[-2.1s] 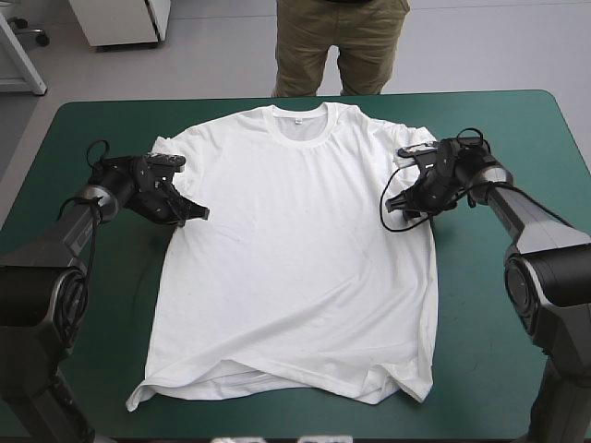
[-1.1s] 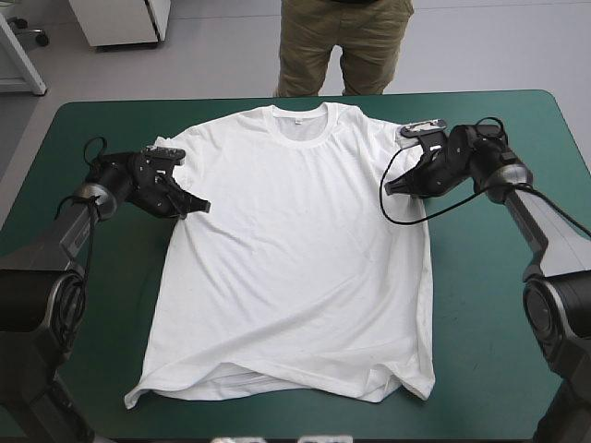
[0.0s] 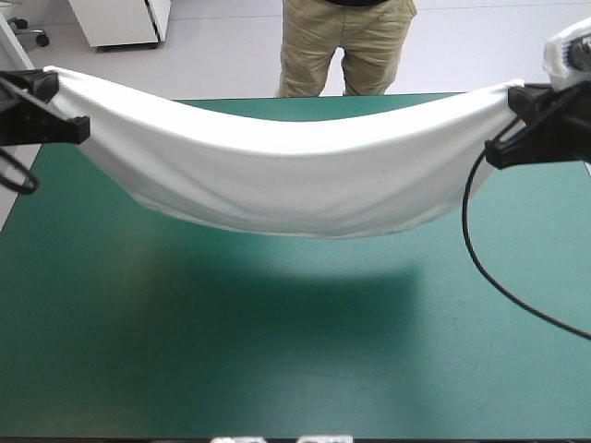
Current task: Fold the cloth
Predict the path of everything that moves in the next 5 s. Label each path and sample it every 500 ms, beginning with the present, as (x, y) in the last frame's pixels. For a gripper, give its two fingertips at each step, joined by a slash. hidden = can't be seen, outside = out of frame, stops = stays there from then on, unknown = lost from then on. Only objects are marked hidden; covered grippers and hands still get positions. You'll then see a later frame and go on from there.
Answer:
white T-shirt: (286, 166) (295, 252) (295, 124) (295, 174) (294, 203) (297, 230) (300, 244) (301, 247) stops
left gripper: (54, 81)/(57, 87) (84, 101)/(88, 106) (128, 50)/(132, 54) (157, 169)/(161, 170) (151, 247)/(154, 248) (147, 287)/(151, 288) (147, 296)/(153, 292) (151, 282)/(161, 267) (150, 254)/(163, 229) (143, 209)/(152, 180) (146, 213)/(156, 183)
right gripper: (513, 100)/(511, 94) (494, 120)/(492, 114) (442, 32)/(439, 28) (427, 145)/(424, 143) (430, 227)/(426, 226) (440, 292)/(436, 290) (450, 316)/(445, 310) (463, 303)/(453, 285) (479, 278)/(466, 251) (487, 230)/(478, 203) (468, 233)/(461, 207)

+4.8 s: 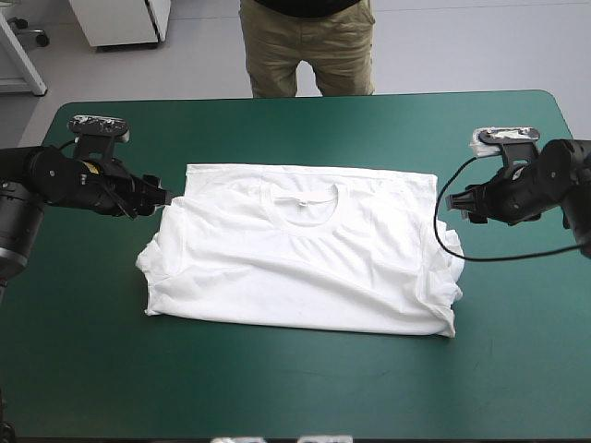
left gripper: (146, 212)/(156, 183) (146, 213)/(156, 183) (146, 213)/(156, 183) (145, 214)/(155, 184) (144, 215)/(154, 185) (140, 223)/(151, 192) (135, 225)/(147, 196) (144, 225)/(150, 198) (161, 237)/(161, 213) (158, 256)/(158, 235) (153, 260)/(153, 250)
right gripper: (477, 221)/(468, 194) (457, 247)/(452, 223) (453, 253)/(449, 244) (442, 239)/(438, 235) (428, 222)/(425, 219) (397, 247)/(391, 239) (394, 250)/(383, 234) (429, 242)/(415, 215) (449, 267)/(437, 239) (453, 288)/(443, 259) (454, 292)/(444, 262)

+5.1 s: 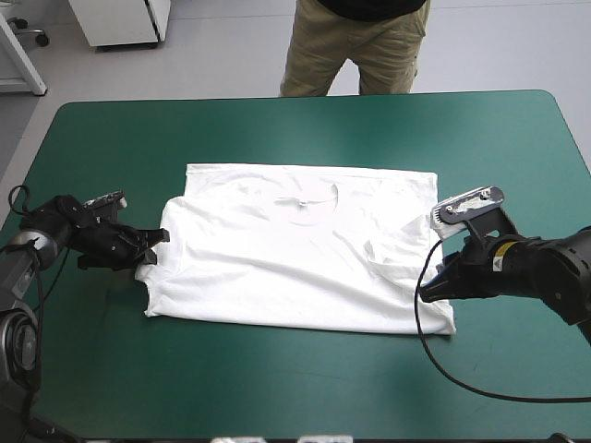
left gripper: (151, 259)/(151, 252) (142, 244)/(142, 238) (158, 253)/(165, 240) (176, 263)/(190, 241) (176, 280)/(192, 256) (163, 304)/(178, 280) (162, 314)/(174, 298) (169, 314)/(175, 310) (171, 315)/(175, 313) (171, 315)/(175, 313) (166, 316)/(171, 314)
right gripper: (454, 292)/(444, 262) (454, 292)/(444, 262) (456, 298)/(445, 268) (458, 305)/(446, 274) (458, 321)/(446, 289) (457, 342)/(445, 311) (458, 353)/(446, 321) (460, 357)/(447, 324) (449, 346)/(437, 322) (446, 336)/(438, 325) (447, 335)/(442, 331)

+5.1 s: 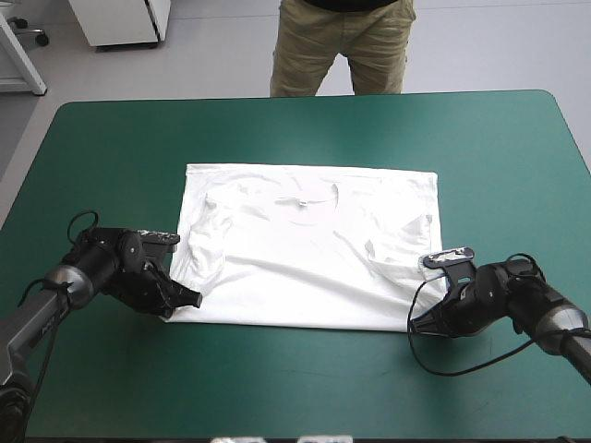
white T-shirt: (309, 249) (314, 266) (316, 234) (311, 226) stops
left gripper: (165, 317)/(170, 315) (151, 322)/(155, 320) (163, 251)/(167, 249) (190, 186)/(194, 184) (207, 179)/(215, 168) (224, 172)/(236, 152) (253, 186)/(263, 168) (288, 215)/(294, 204) (308, 231)/(312, 225) stops
right gripper: (448, 335)/(443, 332) (463, 356)/(460, 352) (461, 289)/(457, 285) (440, 214)/(436, 211) (468, 204)/(464, 188) (497, 193)/(492, 166) (499, 198)/(495, 169) (484, 212)/(481, 188) (447, 228)/(447, 207) (425, 239)/(429, 219) (424, 241)/(425, 233)

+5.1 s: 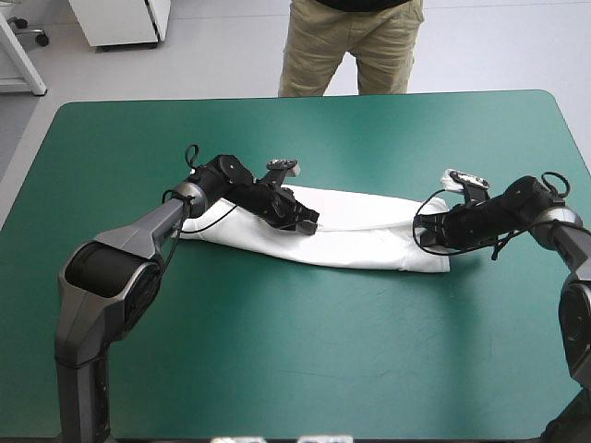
white T-shirt: (311, 225) (291, 218) (271, 212) (251, 205) (247, 216) (247, 216) (247, 216) (247, 216) (248, 217) (324, 222) (435, 229)
left gripper: (308, 231)/(312, 225) (248, 197)/(252, 189) (187, 163)/(191, 153) (127, 129)/(131, 117) (120, 127)/(125, 113) (120, 127)/(125, 113) (120, 127)/(125, 113) (124, 130)/(128, 116) stops
right gripper: (424, 242)/(425, 235) (364, 219)/(364, 213) (304, 197)/(303, 191) (245, 175)/(242, 170) (211, 204)/(206, 196) (231, 202)/(218, 185) (294, 190)/(279, 176) (318, 209)/(313, 198) (306, 220)/(304, 214) (381, 221)/(380, 215) (495, 234)/(495, 228)

